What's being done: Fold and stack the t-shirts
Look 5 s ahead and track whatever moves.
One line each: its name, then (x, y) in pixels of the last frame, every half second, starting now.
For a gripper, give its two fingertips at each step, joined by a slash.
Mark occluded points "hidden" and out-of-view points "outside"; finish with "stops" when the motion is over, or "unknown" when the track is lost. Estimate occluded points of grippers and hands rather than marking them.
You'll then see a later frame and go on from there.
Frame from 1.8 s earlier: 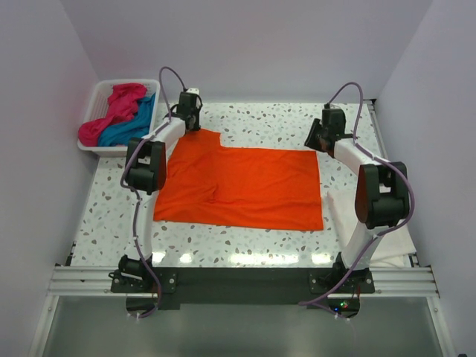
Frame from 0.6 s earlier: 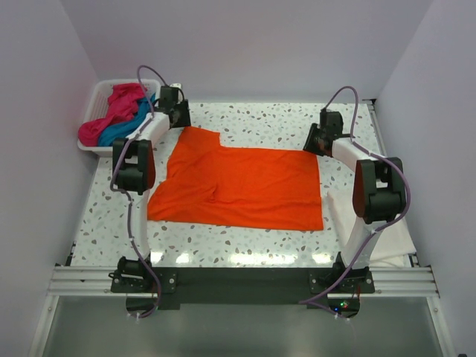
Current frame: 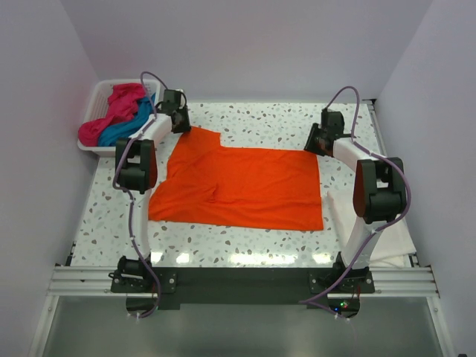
robot's left gripper: (186, 131)/(189, 130) (188, 128)/(188, 128) (191, 116)/(191, 116) (190, 115)/(190, 115) (190, 116)/(190, 116) (190, 116)/(190, 116) (191, 116)/(191, 116) (189, 115)/(189, 115) (184, 117)/(184, 117) (176, 144)/(176, 144) (168, 155)/(168, 155)
robot's right gripper: (306, 148)/(311, 150) (307, 149)/(314, 151) (308, 149)/(314, 152) (310, 150)/(317, 153) (311, 151)/(318, 154) (313, 151)/(319, 154) (315, 151)/(315, 152) (314, 148)/(314, 148) (317, 147)/(317, 147) (320, 163)/(320, 163) (321, 172)/(321, 172)

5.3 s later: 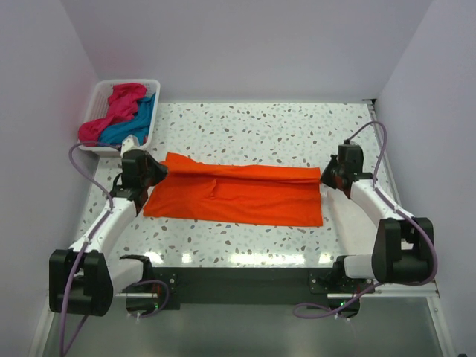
orange t-shirt: (235, 193) (235, 193) (235, 193) (235, 192) (236, 185) (231, 180) (230, 179) (230, 179) (230, 179) (229, 183) (226, 184)
robot's left gripper: (165, 167)/(165, 167) (161, 189)/(168, 183) (180, 175)/(184, 173) (184, 177)/(185, 175) (215, 127)/(226, 124) (223, 124)/(237, 121) (200, 195)/(210, 192) (195, 229)/(205, 227) (202, 241)/(213, 238) (213, 244)/(213, 244) (209, 253)/(209, 253)
robot's right gripper: (322, 178)/(322, 178) (319, 179)/(327, 183) (294, 174)/(301, 176) (294, 189)/(299, 191) (252, 225)/(256, 226) (235, 198)/(248, 198) (263, 221)/(276, 220) (265, 234)/(275, 234) (262, 237)/(271, 238) (266, 239)/(266, 239) (267, 238)/(267, 238)

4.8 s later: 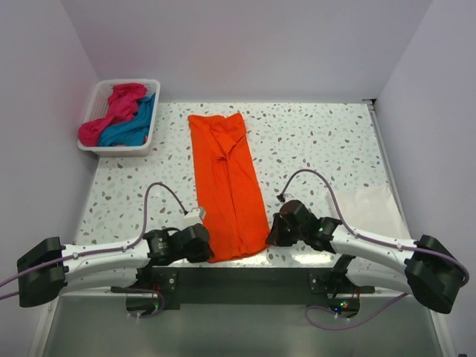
orange t-shirt: (228, 188) (225, 176) (223, 169) (223, 164) (222, 164) stops
robot's left gripper: (213, 254)/(213, 254) (211, 228)/(211, 228) (206, 198)/(206, 198) (203, 175)/(203, 175) (188, 170)/(201, 162) (211, 174)/(212, 174) (210, 163)/(210, 163) (202, 156)/(207, 153) (212, 150)/(214, 149) (215, 168)/(215, 168) (207, 164)/(208, 164)
robot's right gripper: (266, 242)/(266, 242) (256, 219)/(256, 219) (249, 186)/(249, 186) (246, 164)/(246, 164) (246, 155)/(257, 156) (241, 168)/(245, 168) (232, 167)/(233, 166) (239, 160)/(242, 160) (242, 159)/(249, 158) (223, 172)/(227, 172) (238, 162)/(242, 163)

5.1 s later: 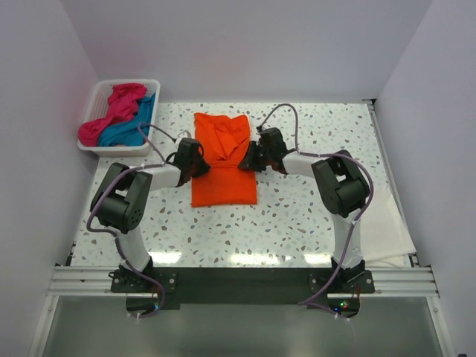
orange t-shirt: (224, 160) (231, 185) (237, 193) (237, 193) (234, 195) (230, 197) stops
robot's left gripper: (208, 168)/(209, 167) (207, 199)/(209, 198) (201, 191)/(208, 188) (200, 193)/(207, 191) (199, 194)/(206, 191) (198, 195)/(205, 192) stops
robot's right gripper: (240, 167)/(243, 168) (254, 202)/(257, 203) (257, 180)/(263, 181) (248, 178)/(255, 179) (243, 179)/(244, 179) (231, 182)/(234, 182) (237, 185)/(248, 184) (236, 180)/(246, 179) (235, 176)/(240, 176) (236, 178)/(240, 177) (237, 180)/(241, 180)

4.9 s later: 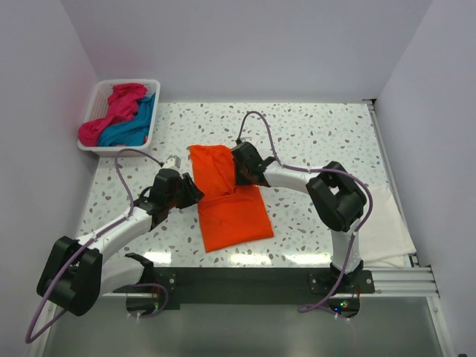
robot's left gripper: (195, 197)/(202, 194) (195, 197)/(202, 194) (194, 197)/(202, 194) (194, 197)/(202, 195) (192, 197)/(199, 194) (191, 193)/(200, 189) (199, 183)/(206, 180) (195, 234)/(204, 230) (197, 253)/(207, 249) (205, 251)/(214, 247) (209, 247)/(209, 247)
robot's right gripper: (237, 180)/(241, 180) (235, 180)/(242, 179) (238, 180)/(238, 179) (230, 180)/(231, 180) (211, 185)/(212, 185) (204, 192)/(219, 187) (234, 170)/(252, 169) (268, 227)/(283, 228) (264, 232)/(277, 235) (264, 233)/(272, 236) (267, 236)/(267, 236)

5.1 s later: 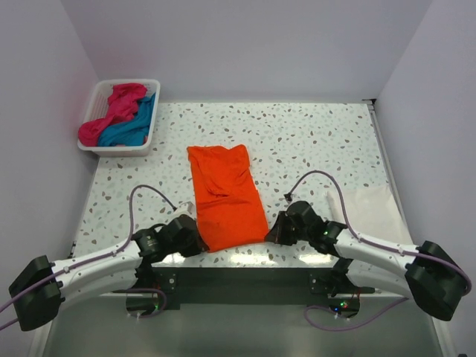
orange t-shirt: (228, 199) (231, 198) (228, 185) (227, 177) (225, 169) (223, 163) (222, 163) (222, 164) (237, 167) (290, 169) (329, 175)
robot's left gripper: (207, 248)/(207, 248) (208, 236)/(208, 236) (204, 204)/(204, 204) (201, 167)/(201, 167) (190, 143)/(194, 141) (188, 132)/(200, 125) (231, 163)/(236, 162) (233, 172)/(237, 171) (225, 157)/(230, 156) (225, 151)/(230, 150) (228, 151)/(233, 151)
robot's right gripper: (265, 239)/(265, 239) (269, 238)/(269, 238) (262, 198)/(262, 198) (251, 154)/(251, 154) (239, 129)/(242, 130) (246, 133)/(263, 136) (242, 150)/(257, 152) (239, 156)/(246, 156) (263, 166)/(264, 166) (320, 172)/(320, 172) (362, 177)/(362, 178)

